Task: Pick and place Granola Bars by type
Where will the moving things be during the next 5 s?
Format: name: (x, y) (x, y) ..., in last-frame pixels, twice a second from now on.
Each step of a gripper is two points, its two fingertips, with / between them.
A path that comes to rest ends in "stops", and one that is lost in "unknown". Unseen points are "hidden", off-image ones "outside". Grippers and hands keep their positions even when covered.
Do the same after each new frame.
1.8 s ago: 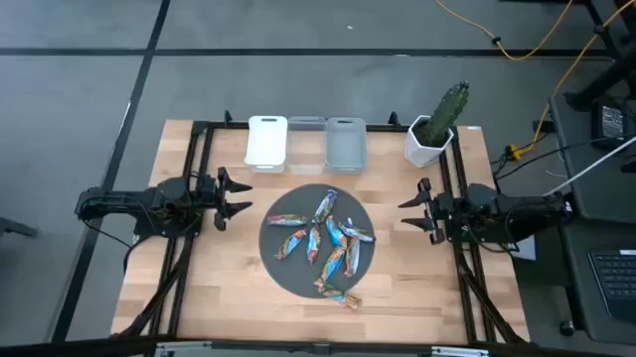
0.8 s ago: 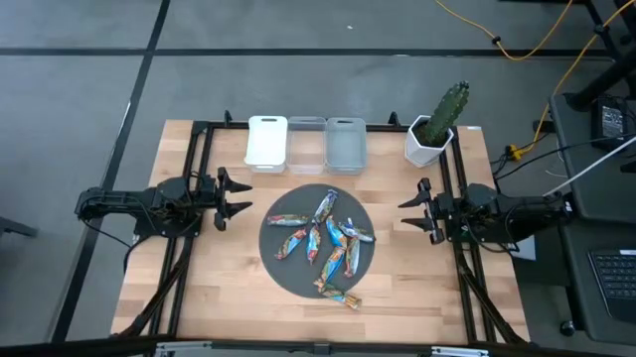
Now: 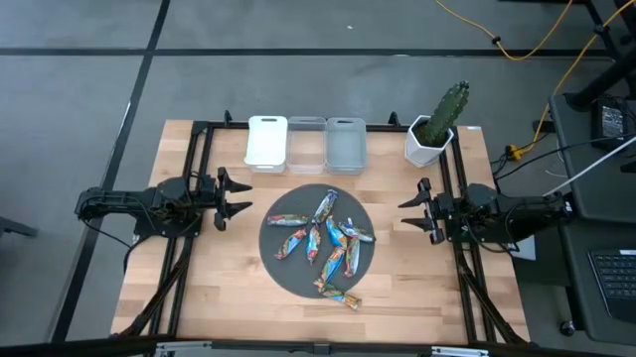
brown and blue granola bar: (287, 220) (287, 220) (287, 220) (287, 220) (287, 220) (287, 220) (287, 220) (288, 221) (287, 219) (299, 178) (301, 127)
robot's left gripper: (253, 189)/(253, 203) (253, 190)/(253, 203) (253, 189)/(253, 203) (246, 171)/(248, 183) (246, 143)/(249, 158) (286, 139)/(293, 154) (268, 197)/(274, 210) (275, 211)/(278, 225) (276, 211)/(279, 222) (299, 190)/(300, 192) (293, 134)/(293, 135)
robot's right gripper: (401, 220)/(399, 207) (401, 220)/(399, 207) (402, 220)/(399, 207) (402, 219)/(399, 207) (406, 216)/(402, 203) (411, 212)/(408, 199) (411, 212)/(407, 199) (409, 205)/(406, 193) stops

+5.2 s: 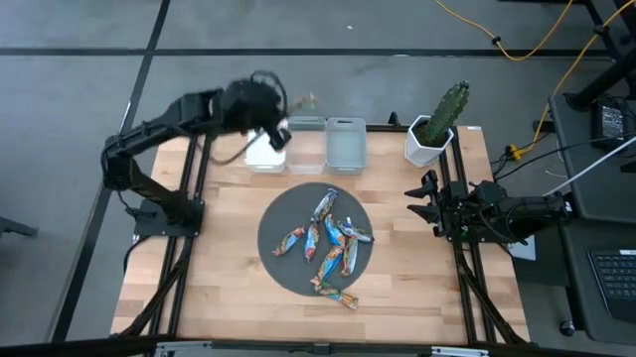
brown and blue granola bar: (295, 108) (273, 117) (262, 130) (264, 145) (264, 152) hidden (264, 152) (264, 152) hidden hidden hidden
brown and blue granola bar: (289, 241) (289, 241) (289, 241) (289, 241) (289, 241) (289, 241) (289, 241) (289, 241) (285, 219) (278, 184) (271, 148)
robot's left gripper: (284, 111)/(285, 112) (263, 106)/(264, 107) (259, 138)/(261, 139) (269, 135)/(276, 141) (275, 134)/(278, 145) (280, 188)/(284, 199) (280, 213)/(287, 226) (290, 233)/(297, 246) (289, 241)/(290, 243) (292, 214)/(292, 215) (278, 148)/(278, 149)

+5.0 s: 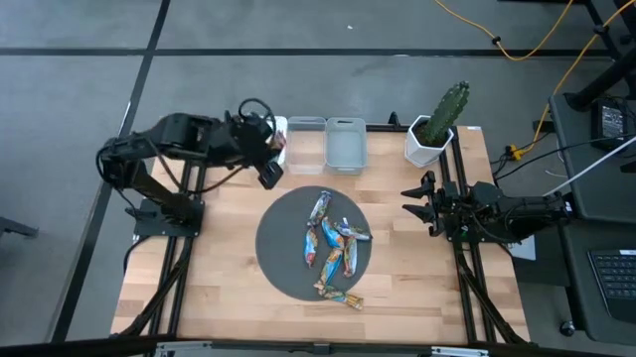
brown and blue granola bar: (271, 148) (270, 107) (268, 123) (271, 142) (278, 149) (278, 149) hidden (278, 149) stops
brown and blue granola bar: (310, 247) (310, 247) (310, 247) (310, 247) (310, 247) (310, 247) (310, 247) (310, 247) (310, 247) (310, 247) (310, 223)
robot's left gripper: (278, 148)/(278, 149) (271, 93)/(271, 93) (270, 130)/(271, 130) (264, 133)/(269, 136) (293, 123)/(297, 129) (303, 149)/(306, 159) (332, 197)/(336, 206) (311, 236)/(317, 244) (309, 243)/(321, 254) (306, 242)/(320, 254) (311, 249)/(313, 250)

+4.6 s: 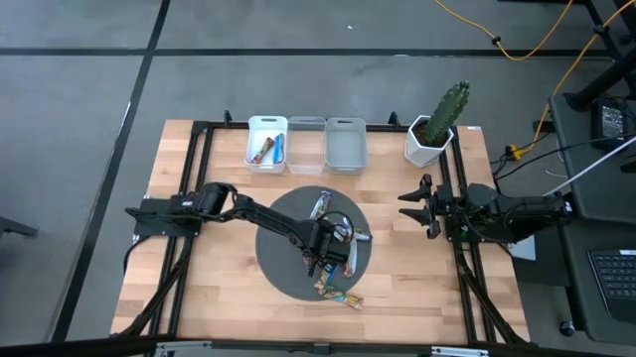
brown and blue granola bar: (310, 247) (310, 217) (309, 187) (297, 143) (271, 89) (263, 120) (259, 139) (256, 145) hidden hidden (256, 145)
robot's left gripper: (305, 242)/(319, 254) (313, 249)/(313, 249) (319, 195)/(319, 195) (299, 147)/(299, 147) (269, 87)/(269, 87) (268, 124)/(268, 124) (261, 126)/(265, 129) (294, 128)/(301, 134) (310, 142)/(315, 152) (324, 162)/(332, 173) (320, 186)/(331, 200)

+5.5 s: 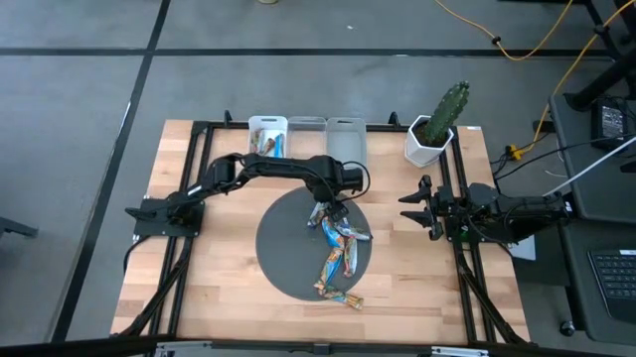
silver and blue granola bar: (319, 208) (319, 210) (318, 198) (314, 151) (344, 143) (359, 151) (363, 154) (373, 144) (383, 135) (369, 127) (344, 126)
robot's left gripper: (319, 195)/(329, 209) (321, 201)/(328, 209) (334, 201)/(335, 201) (320, 146)/(320, 147) (350, 136)/(350, 137) (364, 145)/(364, 146) (368, 149)/(368, 150) (359, 148)/(361, 154) (318, 139)/(323, 154) (323, 146)/(327, 160) (322, 153)/(325, 167)
robot's right gripper: (401, 213)/(399, 201) (401, 212)/(399, 201) (402, 212)/(399, 200) (416, 197)/(413, 185) (408, 181)/(408, 162) (362, 177)/(362, 151) (352, 172)/(351, 157) (357, 166)/(357, 163) (387, 153)/(387, 150) (355, 111)/(356, 108) (341, 140)/(342, 138)

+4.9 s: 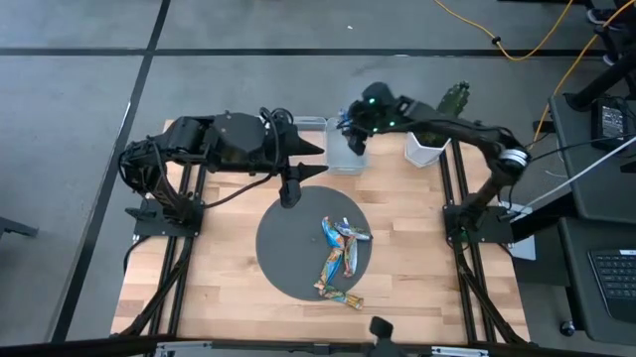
silver and blue granola bar: (345, 123) (342, 136) (339, 150) stops
silver and blue granola bar: (353, 232) (353, 232) (353, 232) (353, 232) (353, 232) (352, 232) (347, 224) (355, 192) (371, 142) (379, 84) (355, 98)
robot's left gripper: (323, 152)/(326, 166) (316, 153)/(320, 166) (284, 142)/(291, 154) (245, 122)/(253, 133) (228, 141)/(235, 150) (233, 153)/(238, 162) (233, 154)/(238, 163) (234, 154)/(238, 164) stops
robot's right gripper: (342, 135)/(343, 133) (341, 143)/(344, 136) (354, 175)/(356, 163) (368, 215)/(368, 202) (365, 235)/(364, 222) (366, 240)/(367, 228) (362, 230)/(362, 228) (366, 203)/(367, 201) (378, 158)/(379, 155) (391, 94)/(393, 91) (361, 118)/(362, 116)

